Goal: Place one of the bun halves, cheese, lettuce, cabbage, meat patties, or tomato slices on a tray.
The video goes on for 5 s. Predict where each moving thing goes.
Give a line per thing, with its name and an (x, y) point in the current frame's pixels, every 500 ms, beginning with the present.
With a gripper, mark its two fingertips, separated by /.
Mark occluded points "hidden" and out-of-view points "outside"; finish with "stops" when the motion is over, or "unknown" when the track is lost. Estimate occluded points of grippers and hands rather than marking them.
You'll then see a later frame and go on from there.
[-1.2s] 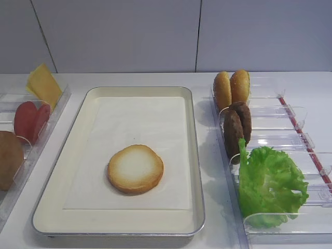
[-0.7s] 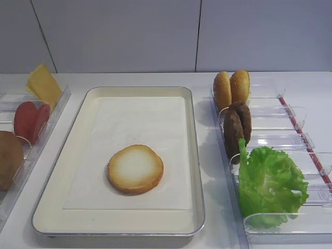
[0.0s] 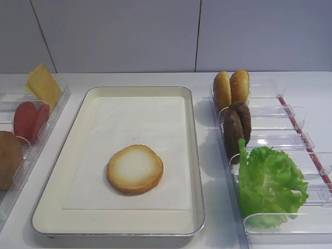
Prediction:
round green lettuce leaf: (247, 181) (247, 181) (247, 181) (247, 181) (226, 174) (144, 142) (139, 150) (134, 158) (132, 164) (135, 166) (135, 166)
black robot gripper: outside (301, 143)/(330, 136) (264, 154)/(290, 150) (229, 165)/(252, 163) (216, 157)/(222, 155) (142, 125)/(148, 124) (143, 135)/(149, 133) (144, 145)/(149, 143) (144, 153)/(154, 151) (143, 150)/(170, 147) (152, 123)/(191, 116)

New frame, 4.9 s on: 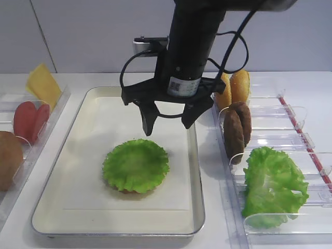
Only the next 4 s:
black robot gripper: (148, 135)/(187, 128) (168, 86)/(208, 79) (249, 69)/(297, 60) outside outside outside outside outside outside

